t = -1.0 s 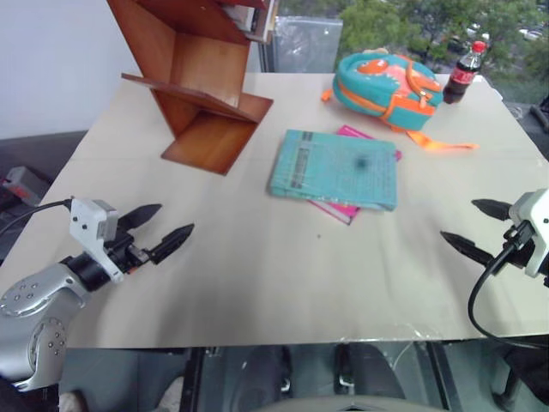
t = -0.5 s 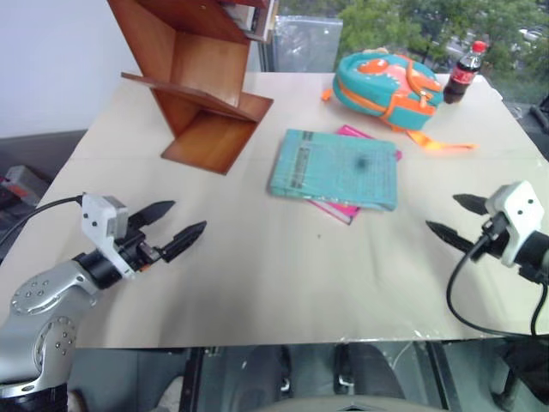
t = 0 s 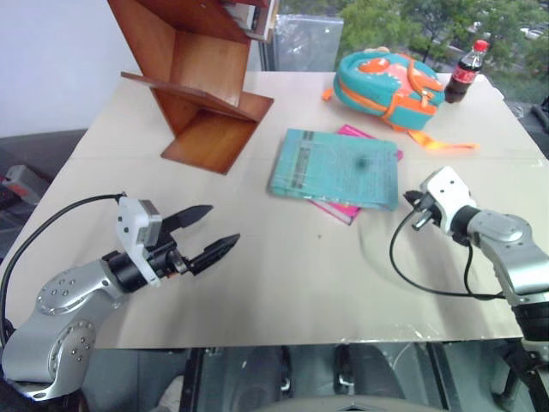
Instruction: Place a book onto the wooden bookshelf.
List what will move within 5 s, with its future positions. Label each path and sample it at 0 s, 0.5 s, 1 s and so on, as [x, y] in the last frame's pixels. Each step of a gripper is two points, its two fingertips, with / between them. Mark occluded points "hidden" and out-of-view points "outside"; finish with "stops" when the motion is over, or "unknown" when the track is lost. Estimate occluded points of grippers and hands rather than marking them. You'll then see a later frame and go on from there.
teal book: [335, 169] [322, 169] [324, 169] [321, 169] [323, 168] [310, 176] [311, 178] [310, 177] [307, 172] [336, 39] [285, 57]
pink book: [348, 172] [348, 172] [348, 172] [348, 172] [348, 172] [348, 172] [348, 172] [348, 172] [348, 172] [349, 158] [349, 158]
left gripper: [213, 206]/[240, 233] [207, 212]/[236, 237] [218, 200]/[246, 215] [274, 176]/[276, 188] [287, 171]/[285, 178] [275, 181]/[273, 188] [284, 162]/[280, 181] [284, 172]/[281, 179] [284, 163]/[282, 169] [297, 47]/[304, 63] [258, 57]/[259, 73]
right gripper: [407, 191]/[403, 196] [371, 203]/[367, 208] [383, 211]/[378, 217] [404, 210]/[383, 234] [419, 209]/[393, 234] [419, 209]/[393, 234] [416, 207]/[389, 233] [404, 207]/[377, 236] [401, 182]/[374, 217] [424, 146]/[396, 184] [411, 148]/[386, 184]

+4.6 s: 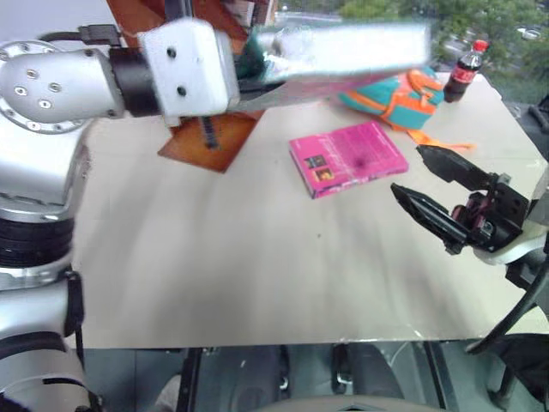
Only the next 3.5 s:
teal book: [324, 62] [275, 56] [223, 55] [173, 69] [171, 67] [169, 65] [170, 66] [163, 64]
wooden bookshelf: [199, 76] [194, 70] [190, 66] stops
left gripper: [287, 65]/[289, 82] [250, 55]/[251, 71] [212, 49]/[211, 64] [167, 55]/[168, 73] [124, 39]/[140, 72] [105, 48]/[127, 84] [171, 122]/[174, 126] [190, 70]/[196, 71]
right gripper: [416, 147]/[391, 185] [410, 148]/[385, 184] [404, 146]/[378, 182] [394, 135]/[368, 173] [391, 134]/[366, 171] [387, 134]/[363, 170] [384, 136]/[361, 173] [389, 137]/[365, 175]

